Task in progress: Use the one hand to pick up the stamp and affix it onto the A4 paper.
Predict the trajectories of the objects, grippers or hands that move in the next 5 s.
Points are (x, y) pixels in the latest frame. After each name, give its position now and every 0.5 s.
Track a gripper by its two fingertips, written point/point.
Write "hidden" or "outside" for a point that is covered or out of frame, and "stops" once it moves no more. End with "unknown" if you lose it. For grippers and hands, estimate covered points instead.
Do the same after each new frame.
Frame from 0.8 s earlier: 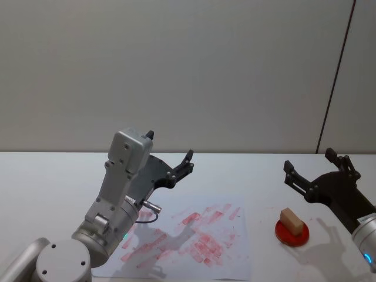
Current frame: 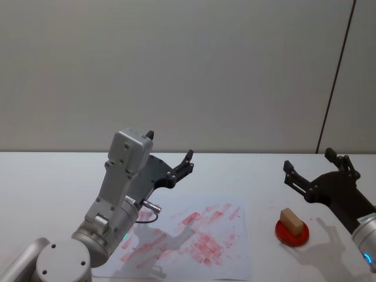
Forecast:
wooden block stamp: (291, 221) (291, 221) (291, 221) (291, 221) (291, 221) (292, 220) (290, 215) (271, 200) (243, 199) (229, 208) (226, 214)
robot's right gripper: (288, 166)/(327, 153) (285, 179)/(322, 165) (285, 200)/(318, 184) (284, 217)/(316, 199) (282, 225)/(313, 208) (285, 225)/(303, 215) (289, 218)/(296, 214) (271, 199)/(278, 195) (240, 200)/(247, 195) (225, 211)/(232, 206) (221, 220)/(227, 215)

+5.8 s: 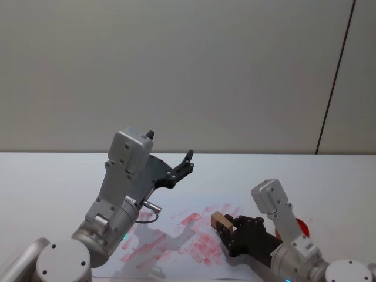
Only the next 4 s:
wooden block stamp: (222, 224) (225, 221) (240, 197) (266, 183) (284, 194) (291, 207) (294, 217) (295, 222) (294, 222)
robot's right gripper: (220, 226)/(226, 221) (221, 227)/(227, 222) (235, 194)/(242, 190) (266, 180)/(273, 176) (283, 195)/(290, 192) (289, 209)/(296, 205) (292, 218)/(299, 215) (286, 224)/(301, 215) (280, 211)/(311, 195)

